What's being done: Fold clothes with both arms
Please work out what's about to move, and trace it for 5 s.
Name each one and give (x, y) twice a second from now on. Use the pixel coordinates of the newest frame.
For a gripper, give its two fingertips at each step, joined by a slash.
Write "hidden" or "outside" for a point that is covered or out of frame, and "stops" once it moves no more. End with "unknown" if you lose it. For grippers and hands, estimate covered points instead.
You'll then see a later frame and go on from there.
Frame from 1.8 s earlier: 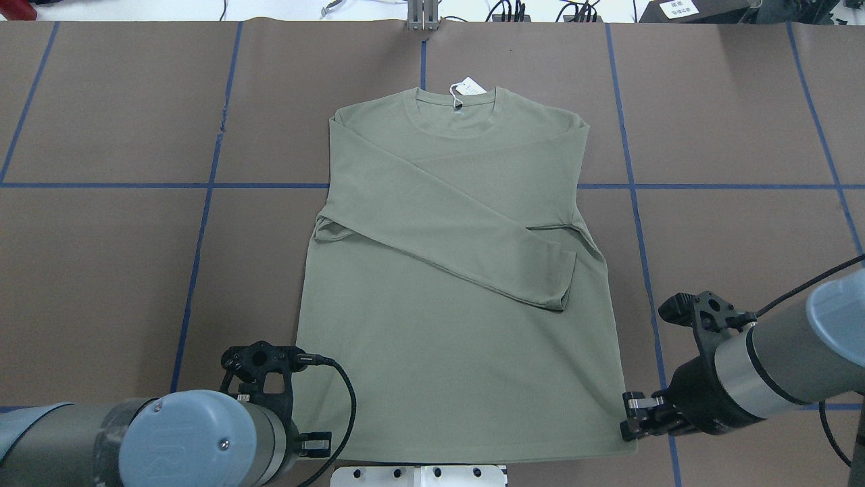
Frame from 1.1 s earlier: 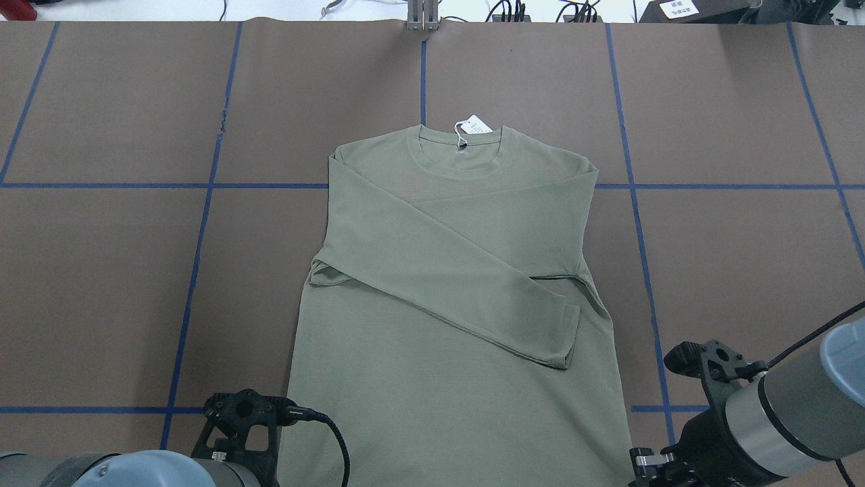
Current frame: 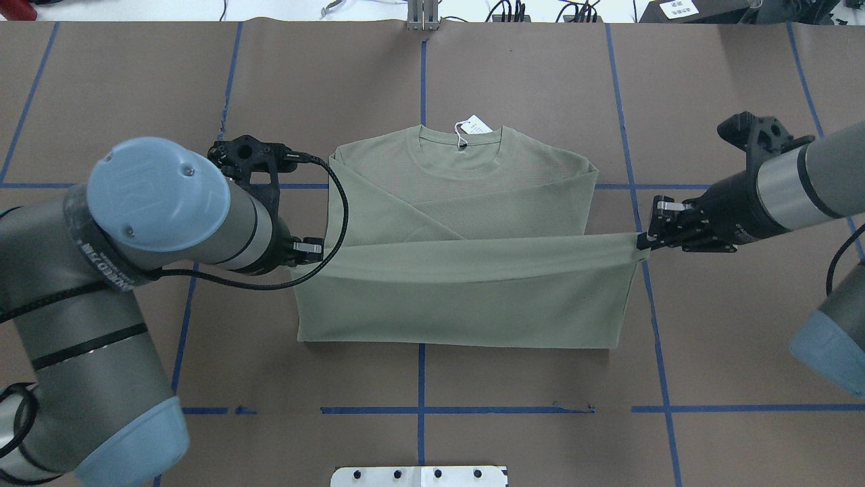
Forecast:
olive green long-sleeve shirt: (462, 243) (460, 234) (458, 224) stops
robot's left gripper: (291, 256)/(293, 256) (303, 178)/(305, 178) (313, 149)/(315, 149) (314, 151)/(316, 151) (315, 150)/(317, 150) (318, 147)/(320, 147) (318, 146)/(321, 146) (301, 143)/(336, 142) (297, 139)/(346, 137) stops
robot's right gripper: (638, 245)/(639, 245) (622, 171)/(623, 171) (605, 150)/(606, 150) (600, 141)/(601, 141) (602, 140)/(603, 140) (601, 141)/(603, 141) (591, 142)/(606, 147) (580, 140)/(625, 155) (593, 215)/(638, 229) (589, 271)/(636, 283) (583, 282)/(622, 292)

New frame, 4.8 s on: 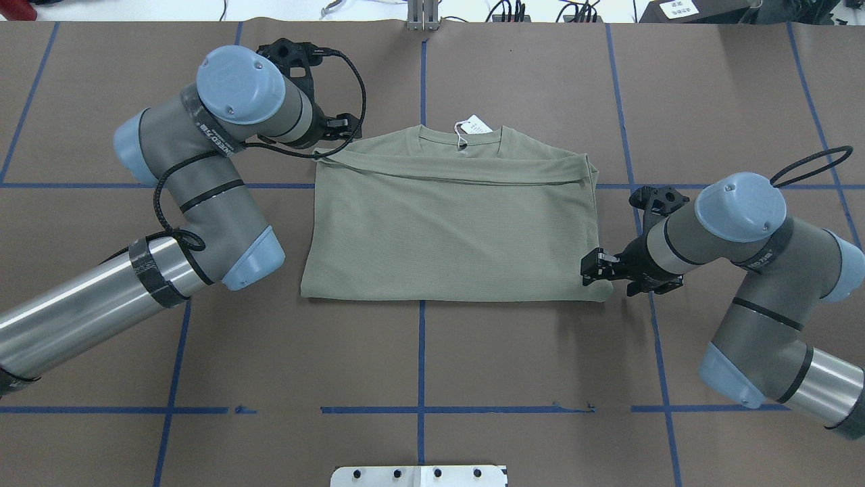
olive green long-sleeve shirt: (456, 221) (455, 221) (456, 223) (484, 264) (522, 333) (524, 346) stops
robot's left gripper: (299, 139)/(348, 136) (298, 139)/(347, 137) (298, 139)/(348, 136) (297, 138)/(347, 136) (291, 140)/(341, 138) (300, 156)/(350, 154) (315, 220)/(365, 216) (331, 292)/(380, 276) (337, 327)/(383, 309) (338, 326)/(378, 309) (346, 323)/(372, 312)
robot's right gripper: (585, 280)/(628, 290) (589, 289)/(608, 293) (596, 296)/(597, 296) (602, 384)/(604, 385) outside outside (587, 409)/(643, 427) (592, 342)/(645, 365) (591, 334)/(644, 358) stops

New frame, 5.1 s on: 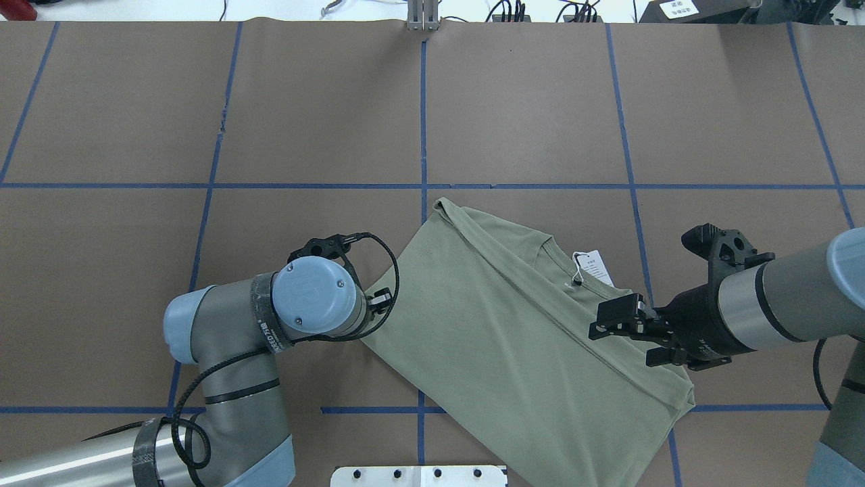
olive green long-sleeve shirt: (524, 346) (524, 346) (505, 330) (477, 302) (456, 273) (447, 247) (444, 239) stops
robot's left gripper: (348, 323)/(370, 313) (358, 313)/(359, 312) (343, 259)/(344, 259) (330, 201)/(331, 201) (336, 144)/(337, 144) (370, 102)/(370, 102) (368, 87)/(377, 87) (335, 69)/(378, 67) (313, 89)/(359, 89) (292, 106)/(340, 108) (287, 112)/(336, 113)
robot's right gripper: (591, 333)/(644, 357) (592, 331)/(645, 356) (595, 325)/(647, 350) (598, 319)/(649, 344) (598, 318)/(650, 344) (598, 318)/(649, 344) (598, 318)/(650, 344) (580, 298)/(630, 323) (548, 279)/(600, 300) (499, 285)/(551, 297) (482, 316)/(534, 318)

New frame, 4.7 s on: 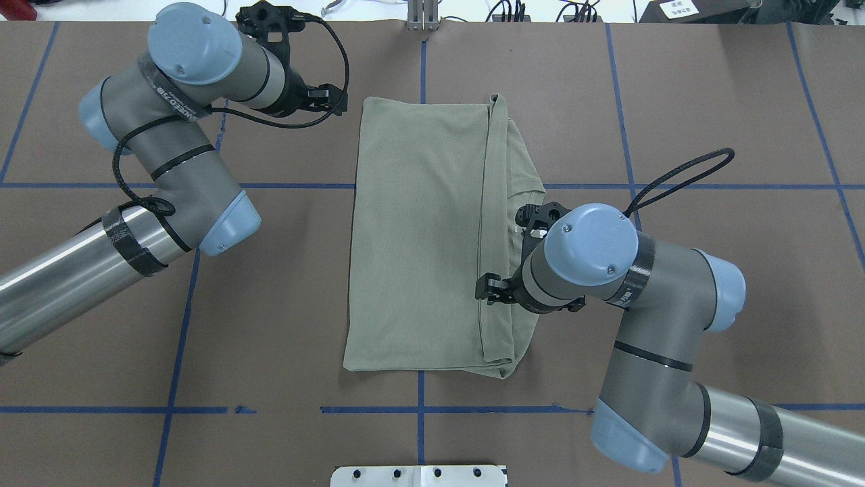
robot's left gripper: (289, 108)/(338, 110) (286, 114)/(335, 115) (286, 119)/(335, 120) (289, 124)/(338, 125) (293, 129)/(341, 130) (294, 129)/(342, 131) (295, 130)/(343, 131) (300, 135)/(348, 137) stops
robot's right gripper: (492, 298)/(545, 305) (478, 324)/(530, 325) (479, 340)/(531, 337) (482, 347)/(533, 344) (488, 348)/(540, 345) (502, 346)/(554, 343) (517, 345)/(570, 342) (539, 346)/(593, 342) (529, 326)/(584, 322) (504, 307)/(556, 301) (502, 312)/(553, 305)

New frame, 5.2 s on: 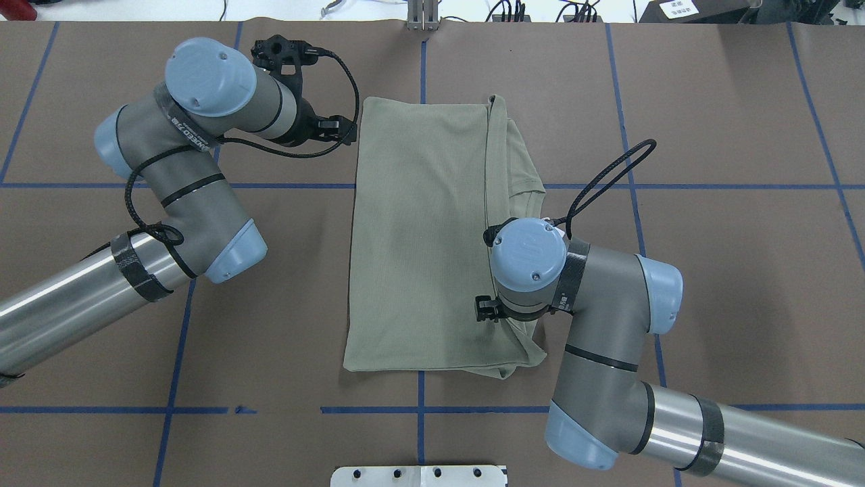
robot's left gripper: (300, 136)/(348, 139) (300, 136)/(348, 138) (301, 135)/(349, 138) (303, 135)/(351, 137) (305, 136)/(353, 138) (306, 135)/(354, 137) (311, 127)/(360, 130) (314, 123)/(364, 126) stops
robot's right gripper: (498, 316)/(549, 309) (500, 320)/(551, 313) (506, 322)/(557, 314) (528, 311)/(579, 305) (547, 308)/(598, 303) (541, 284)/(594, 280) (523, 257)/(574, 251) (501, 241)/(549, 234) (500, 228)/(547, 222) (509, 222)/(556, 216) (521, 221)/(568, 214)

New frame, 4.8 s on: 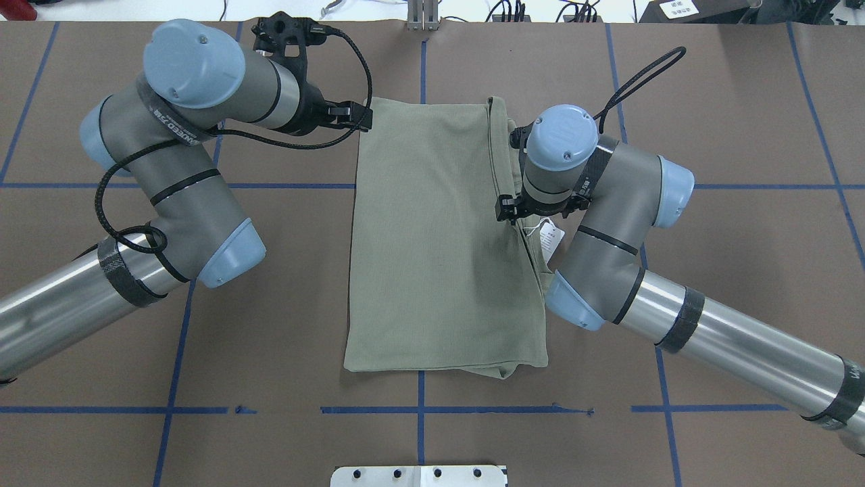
robot's left gripper: (315, 122)/(365, 125) (315, 121)/(365, 124) (314, 121)/(364, 124) (310, 116)/(360, 119) (309, 114)/(359, 117) (311, 118)/(361, 120) (311, 119)/(361, 122) (312, 119)/(362, 122) (311, 119)/(361, 122) (317, 163)/(365, 161) (313, 253)/(361, 243)
robot's right gripper: (514, 221)/(561, 215) (530, 218)/(576, 211) (535, 214)/(582, 206) (512, 192)/(560, 184) (500, 203)/(546, 195) (501, 214)/(547, 205) (513, 210)/(558, 202) (534, 204)/(580, 196) (535, 189)/(581, 181) (531, 185)/(581, 178) (554, 231)/(610, 229)

